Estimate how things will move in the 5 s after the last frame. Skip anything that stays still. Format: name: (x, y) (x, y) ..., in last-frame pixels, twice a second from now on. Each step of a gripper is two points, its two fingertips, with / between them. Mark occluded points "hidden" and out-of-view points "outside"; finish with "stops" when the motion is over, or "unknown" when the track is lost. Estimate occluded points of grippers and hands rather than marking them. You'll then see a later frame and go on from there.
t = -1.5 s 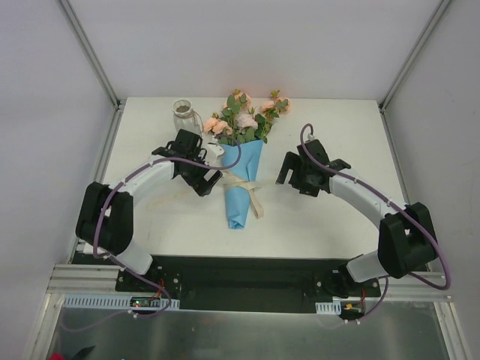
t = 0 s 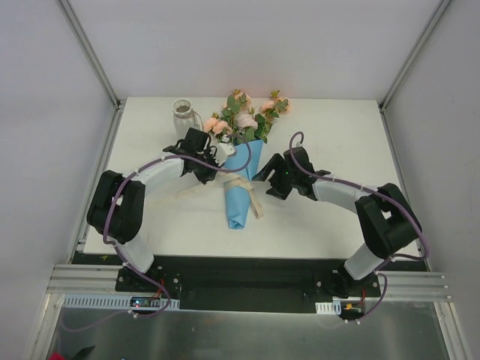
cream ribbon: (231, 186) (231, 185) (228, 182) (225, 180) (227, 187) (228, 193) (237, 195) stops
robot's left gripper: (214, 178)/(214, 178) (212, 176)/(213, 176) (208, 174)/(209, 175) (173, 155)/(174, 155) (111, 157)/(130, 162) (128, 168)/(155, 179) (139, 172)/(164, 183) (139, 175)/(164, 184) (138, 178)/(163, 188) (135, 177)/(160, 187) (135, 175)/(160, 186)
robot's right gripper: (253, 179)/(266, 191) (250, 177)/(257, 189) (255, 181)/(255, 182) (293, 164)/(293, 164) (359, 163)/(361, 166) (298, 174)/(328, 172) (237, 222)/(250, 197) (231, 226)/(241, 201) (231, 216)/(239, 194) (232, 207)/(240, 188) (253, 187)/(278, 175)

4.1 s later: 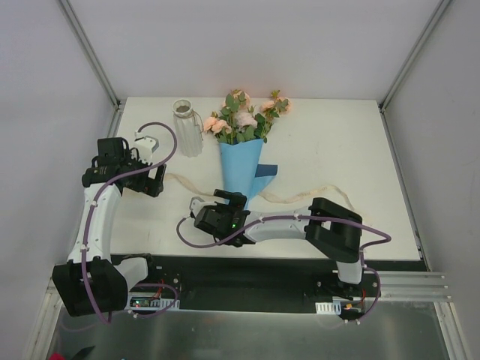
blue wrapping paper: (243, 178) (244, 176) (246, 175) (250, 182) (248, 187) (247, 187) (247, 187) (248, 186) (249, 185) (246, 190) (246, 207)
robot's left gripper: (137, 178)/(162, 188) (135, 177)/(160, 187) (134, 175)/(160, 185) (133, 173)/(159, 183) (135, 158)/(161, 172) (138, 168)/(163, 181) (139, 170)/(164, 182) (139, 169)/(163, 182) (134, 168)/(160, 179) (128, 165)/(155, 175) (127, 164)/(155, 173)
robot's right gripper: (231, 215)/(238, 193) (235, 199)/(247, 181) (255, 191)/(281, 179) (248, 180)/(274, 171) (259, 160)/(280, 158) (257, 157)/(272, 154) (256, 165)/(265, 163) (259, 165)/(259, 165) (257, 158)/(257, 158) (253, 220)/(253, 220) (259, 267)/(262, 258)

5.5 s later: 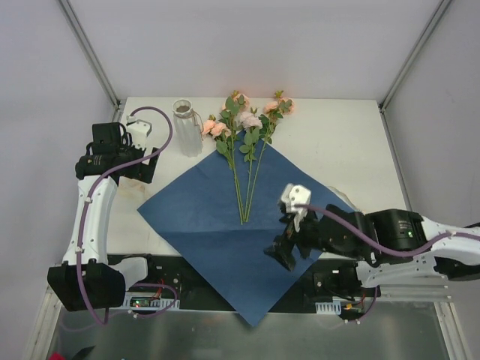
pale pink rose stem: (248, 154) (248, 154) (248, 154) (248, 154) (248, 154) (249, 153) (230, 112) (205, 59) (193, 38) (187, 53) (184, 81)
robot's left gripper: (124, 164)/(152, 173) (128, 166)/(155, 171) (131, 168)/(157, 171) (132, 168)/(158, 173) (131, 168)/(157, 174) (130, 169)/(156, 175) (128, 168)/(154, 174) (124, 164)/(151, 167) (128, 170)/(154, 177) stops
robot's right gripper: (263, 249)/(279, 220) (240, 150)/(257, 143) (247, 154)/(257, 152) (244, 154)/(258, 152) (246, 157)/(257, 156) (252, 156)/(252, 156) (236, 104)/(236, 104) (193, 48)/(193, 47) (187, 38)/(187, 37) (185, 64)/(186, 64) (176, 106)/(196, 91)

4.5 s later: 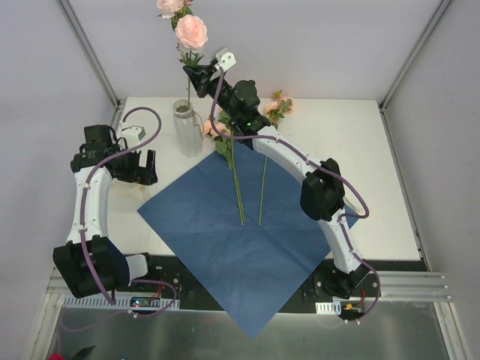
pale pink rose stem: (187, 54) (184, 83) (182, 101) stops
peach rose stem: (235, 147) (235, 147) (235, 147) (235, 147) (235, 147) (235, 147) (237, 147) (245, 151) (244, 153) stops
robot's right gripper: (185, 66)/(185, 66) (177, 108)/(198, 93) (218, 143)/(239, 126) (241, 157)/(248, 155) (235, 156)/(245, 153) (232, 156)/(242, 153) (236, 157)/(241, 156) (246, 162)/(246, 162) (235, 153)/(249, 150) (241, 152)/(249, 150) (240, 154)/(246, 153)

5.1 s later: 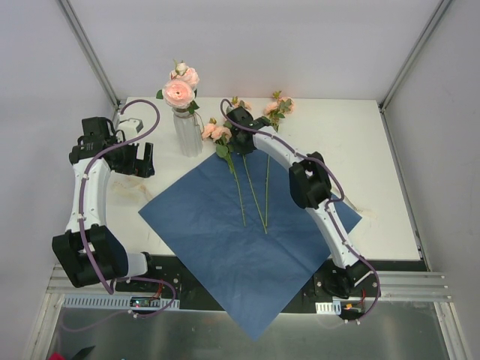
pale pink rose stem: (182, 101) (182, 101) (182, 101) (176, 95) (176, 95) (177, 94) (175, 93) (176, 93) (174, 91) stops
peach rose stem: (244, 155) (250, 137) (227, 43) (168, 41) (174, 37) (182, 33) (180, 33) (177, 39) (188, 64) (198, 81) (199, 81)
robot's left gripper: (128, 166)/(153, 171) (125, 166)/(151, 171) (118, 162)/(143, 161) (121, 163)/(145, 162) (119, 164)/(144, 164) (120, 164)/(144, 164) (121, 166)/(145, 166) stops
robot's right gripper: (243, 154)/(244, 154) (248, 132)/(249, 132) (227, 34)/(228, 34) (167, 47)/(168, 46) (177, 34)/(177, 34) (181, 28)/(182, 28) (181, 29)/(181, 28) (176, 40)/(177, 40) (179, 86)/(179, 86) (185, 118)/(206, 105) (225, 154)/(246, 141)

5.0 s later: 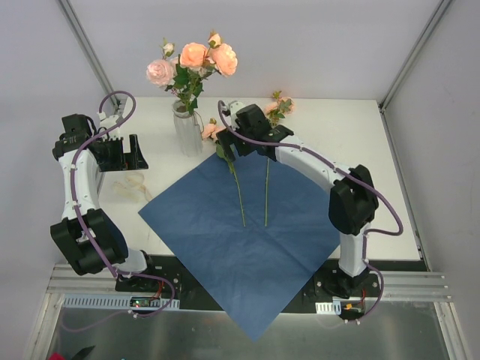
peach rose stem: (199, 81) (199, 83) (199, 83) (199, 83) (199, 83) (177, 80) (172, 89) (174, 86) (178, 88) (189, 88) (189, 88)
short peach rose stem: (227, 162) (227, 162) (229, 161) (235, 136) (242, 111) (194, 87) (183, 43) (176, 43) (175, 51) (183, 59) (184, 74)
robot's left gripper: (124, 167)/(147, 165) (126, 171)/(148, 168) (126, 171)/(149, 168) (125, 173)/(148, 170) (123, 174)/(145, 170) (120, 173)/(142, 170) (114, 175)/(137, 172) stops
robot's right gripper: (226, 155)/(247, 143) (224, 164)/(239, 155) (230, 161)/(238, 156) (241, 157)/(241, 157) (245, 122)/(245, 122) (200, 103)/(200, 103) (184, 52)/(184, 51) (180, 45)/(180, 45) (183, 51)/(184, 51) (189, 69)/(189, 69) (186, 97)/(196, 91)

